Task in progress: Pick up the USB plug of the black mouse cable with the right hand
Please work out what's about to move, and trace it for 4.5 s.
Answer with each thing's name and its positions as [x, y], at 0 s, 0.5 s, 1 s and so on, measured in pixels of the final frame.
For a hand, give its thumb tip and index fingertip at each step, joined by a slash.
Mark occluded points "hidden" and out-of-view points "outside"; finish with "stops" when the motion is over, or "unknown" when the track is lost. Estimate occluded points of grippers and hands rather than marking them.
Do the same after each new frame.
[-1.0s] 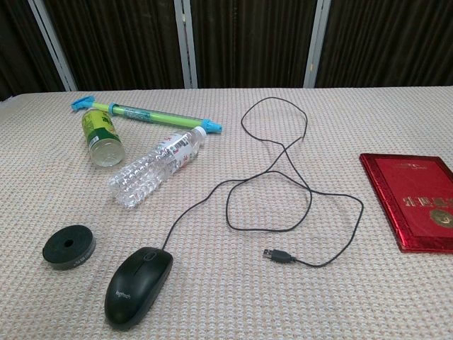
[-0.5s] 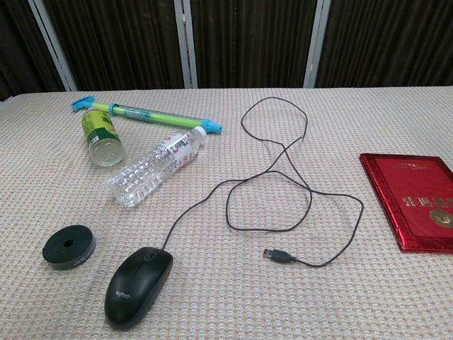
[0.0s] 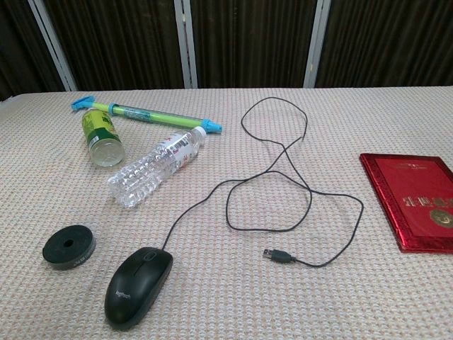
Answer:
black USB plug: [279, 256] [279, 256] [279, 256] [279, 256] [279, 256] [279, 256] [277, 254] [269, 232] [280, 154] [319, 113]
right robot hand: outside [442, 196]/[423, 154] [335, 229]/[331, 199] [301, 248]/[298, 222] [295, 265]/[293, 241] [286, 265]/[286, 246] [283, 262]/[284, 249] [276, 239]/[281, 233] [286, 165]/[292, 161] [321, 130]/[328, 125]

